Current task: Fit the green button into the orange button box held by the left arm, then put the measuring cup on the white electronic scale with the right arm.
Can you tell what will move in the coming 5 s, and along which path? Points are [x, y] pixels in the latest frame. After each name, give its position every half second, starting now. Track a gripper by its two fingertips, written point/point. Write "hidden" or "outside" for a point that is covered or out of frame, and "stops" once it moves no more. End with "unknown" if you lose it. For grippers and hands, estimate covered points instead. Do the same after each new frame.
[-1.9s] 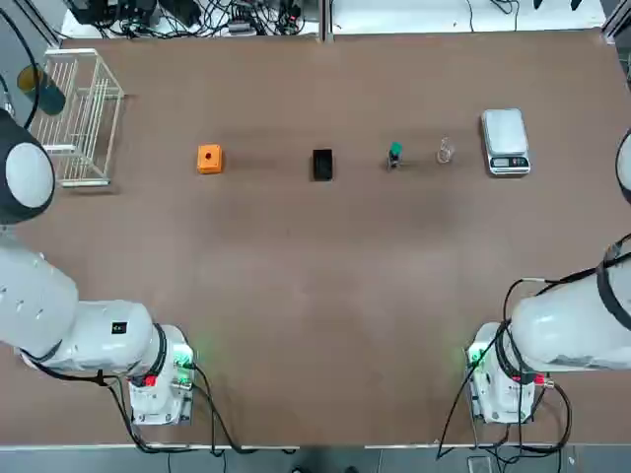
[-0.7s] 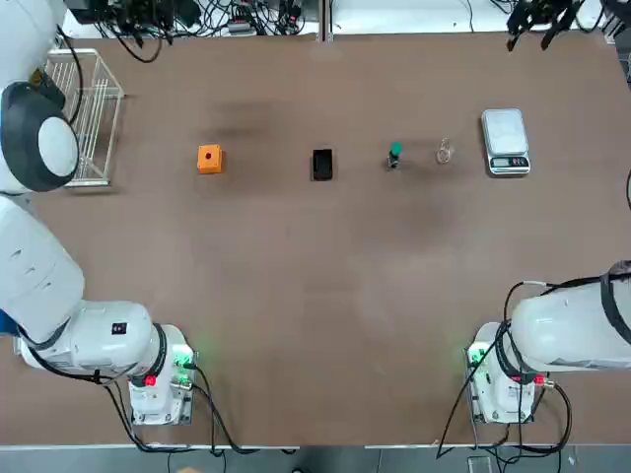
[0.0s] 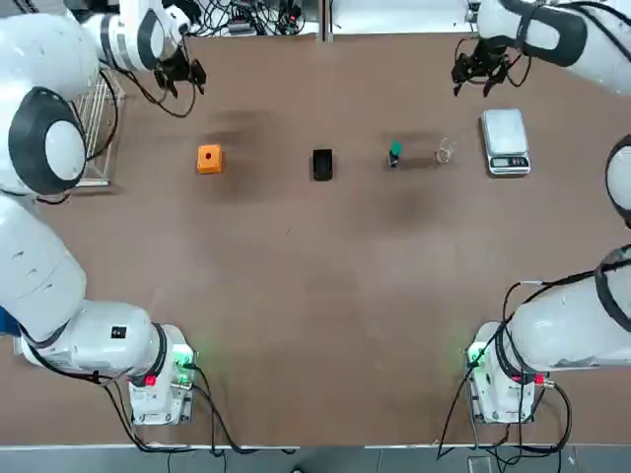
orange button box: [210, 159] [210, 159] [210, 159] [210, 159] [210, 159] [210, 159] [209, 160] [209, 159] [208, 148] [203, 112] [203, 90]
green push button: [394, 155] [394, 155] [394, 155] [394, 155] [394, 155] [394, 155] [394, 155] [395, 155] [395, 156] [392, 152] [379, 121]
left gripper: [175, 98]/[203, 94] [185, 124]/[211, 122] [193, 147]/[218, 145] [196, 152]/[221, 150] [196, 156]/[222, 153] [195, 160]/[222, 158] [195, 163]/[222, 161] [196, 161]/[222, 160] [195, 149]/[221, 148] [190, 115]/[217, 113] [189, 93]/[217, 91]
right gripper: [456, 96]/[485, 97] [429, 104]/[458, 106] [404, 114]/[432, 118] [388, 134]/[414, 136] [384, 146]/[409, 148] [385, 155]/[405, 157] [388, 153]/[405, 155] [390, 152]/[404, 154] [389, 152]/[403, 154] [386, 148]/[400, 149] [373, 115]/[387, 116]

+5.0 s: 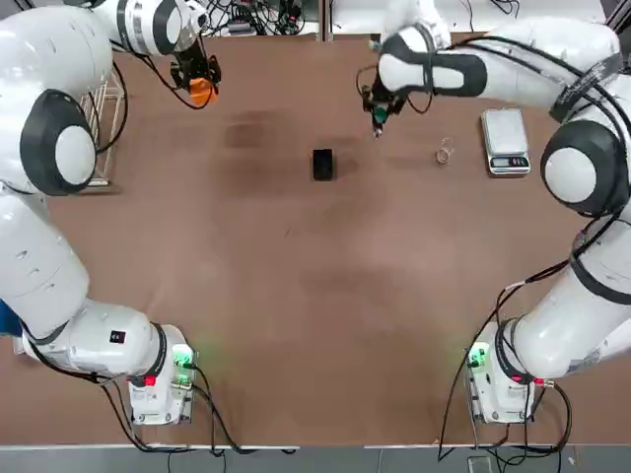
orange button box: [203, 90] [204, 77] [204, 76] [204, 77] [204, 77] [204, 78] [204, 78] [206, 74] [214, 69] [232, 67] [261, 76]
green push button: [379, 121] [342, 129] [327, 142] [321, 151] [321, 157] stops
left gripper: [189, 93]/[217, 91] [190, 80]/[218, 78] [190, 79]/[218, 77] [190, 80]/[218, 78] [190, 80]/[219, 78] [190, 80]/[219, 79] [190, 81]/[219, 79] [192, 77]/[221, 75] [201, 72]/[229, 70] [218, 70]/[246, 68] [247, 79]/[275, 78]
right gripper: [373, 115]/[387, 116] [335, 123]/[350, 124] [320, 137]/[334, 138] [314, 145]/[328, 146] [314, 151]/[328, 152] [315, 153]/[329, 154] [313, 153]/[332, 155] [312, 147]/[335, 151] [319, 127]/[344, 132] [342, 88]/[371, 96] [389, 50]/[423, 56]

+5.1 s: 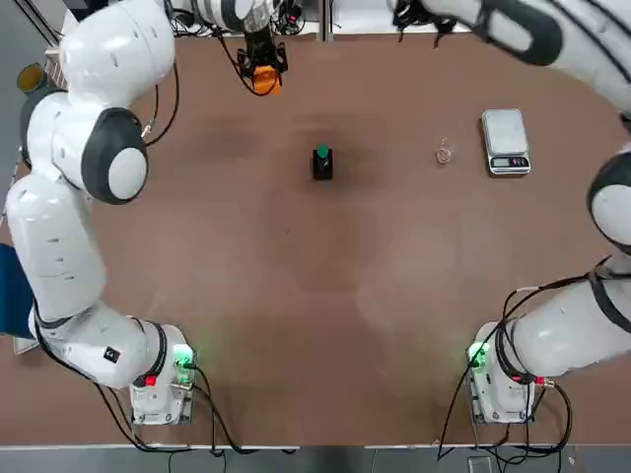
orange button box: [267, 79] [289, 96] [303, 113] [314, 127] [316, 134] [319, 140] [320, 146] [321, 150] stops
left gripper: [253, 82]/[281, 81] [275, 99]/[303, 99] [289, 115]/[316, 115] [301, 129]/[327, 129] [304, 136]/[329, 136] [306, 142]/[332, 142] [308, 148]/[334, 148] [309, 152]/[334, 152] stops
right gripper: [399, 42]/[435, 48] [484, 16]/[525, 14] outside outside outside outside [443, 103]/[471, 108] [433, 126]/[456, 130] [431, 138]/[450, 143] [432, 143]/[449, 148] [432, 146]/[448, 150]

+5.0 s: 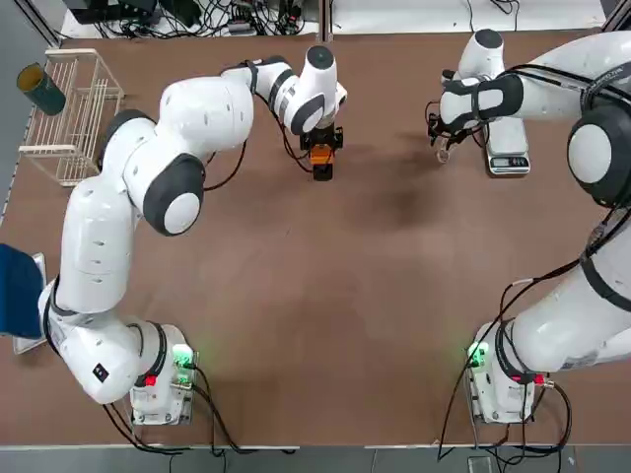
clear measuring cup: [446, 151] [446, 151] [446, 151] [445, 150] [444, 149] [443, 145] [452, 133] [482, 124] [512, 114] [507, 121] [507, 122]
right gripper: [432, 146]/[448, 150] [433, 148]/[447, 150] [436, 148]/[446, 150] [437, 147]/[445, 149] [439, 146]/[444, 147] [440, 142]/[444, 143] [449, 128]/[454, 129] [479, 120]/[484, 121] [510, 111]/[515, 112] [506, 118]/[511, 119] [506, 119]/[511, 120]

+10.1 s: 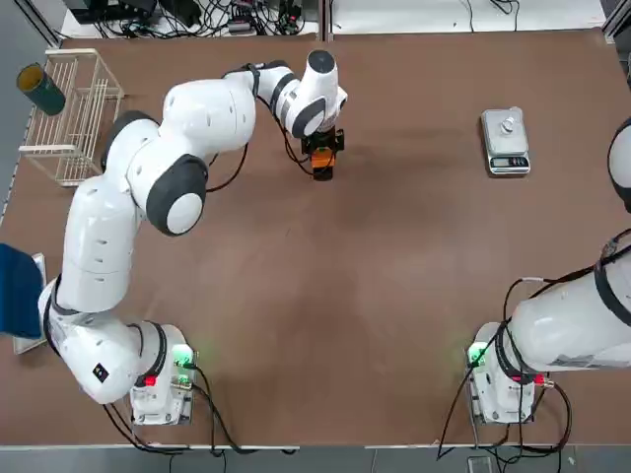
left gripper: [311, 158]/[336, 158] [311, 158]/[336, 158] [311, 158]/[336, 158] [311, 158]/[336, 158] [311, 158]/[336, 158] [310, 158]/[337, 157] [310, 155]/[338, 154] [312, 150]/[339, 149] stops

